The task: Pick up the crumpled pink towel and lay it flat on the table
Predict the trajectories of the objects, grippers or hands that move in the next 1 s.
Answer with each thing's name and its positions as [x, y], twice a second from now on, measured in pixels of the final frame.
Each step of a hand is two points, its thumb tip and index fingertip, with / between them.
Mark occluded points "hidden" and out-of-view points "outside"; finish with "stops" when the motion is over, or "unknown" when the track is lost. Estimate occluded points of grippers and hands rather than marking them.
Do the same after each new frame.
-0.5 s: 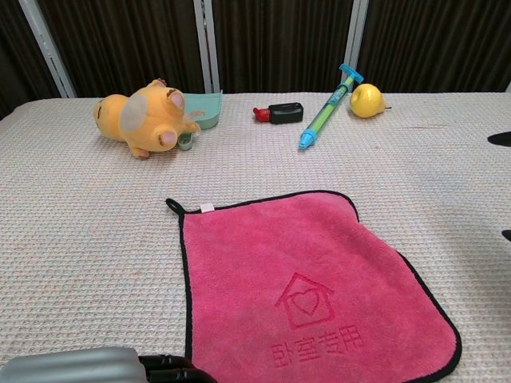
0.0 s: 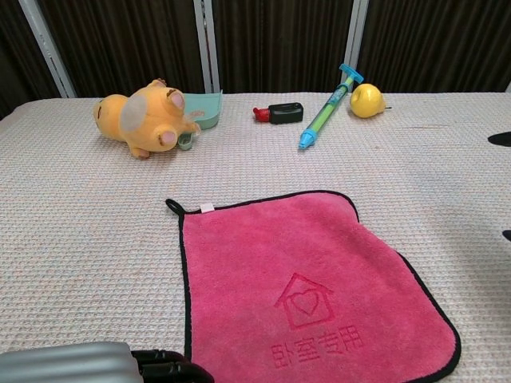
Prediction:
right robot hand: [502, 233]/[488, 139] [507, 236]/[499, 140] outside

